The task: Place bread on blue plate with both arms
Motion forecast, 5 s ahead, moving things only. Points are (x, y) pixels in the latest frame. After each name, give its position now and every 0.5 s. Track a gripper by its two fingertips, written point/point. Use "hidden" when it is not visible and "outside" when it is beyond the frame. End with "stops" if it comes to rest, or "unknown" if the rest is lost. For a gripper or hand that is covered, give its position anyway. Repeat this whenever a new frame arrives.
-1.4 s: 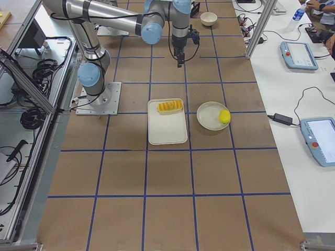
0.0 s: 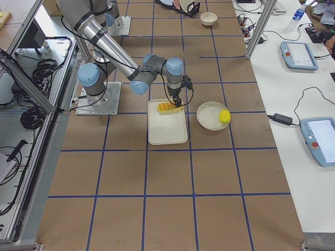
ridged yellow bread: (170, 107) (169, 107) (169, 107) (169, 103) (172, 86) (175, 69) (177, 59) (179, 58) (180, 57) stops
black robot gripper: (178, 108)/(178, 104) (176, 108)/(175, 104) (173, 108)/(173, 105) (172, 105)/(172, 101) (175, 87)/(175, 84) (178, 70)/(178, 67) (180, 60)/(180, 57) (181, 59)/(182, 56) (183, 59)/(183, 55) stops

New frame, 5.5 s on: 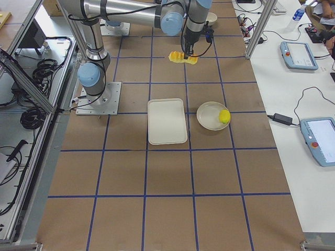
ridged yellow bread: (183, 58) (184, 55) (184, 54) (184, 54) (186, 50) (188, 45) (189, 46) (189, 52) (189, 55) stops
blue plate: hidden (174, 38) (177, 44) (183, 55) (183, 55) (183, 55) (183, 55) stops
black robot gripper: (186, 59)/(186, 56) (186, 56)/(187, 53) (186, 55)/(187, 52) (186, 55)/(186, 52) (188, 51)/(188, 48) (190, 46)/(190, 43) (190, 47)/(190, 44) (190, 54)/(190, 50) (190, 57)/(190, 54) (189, 59)/(189, 55) (189, 61)/(189, 57)

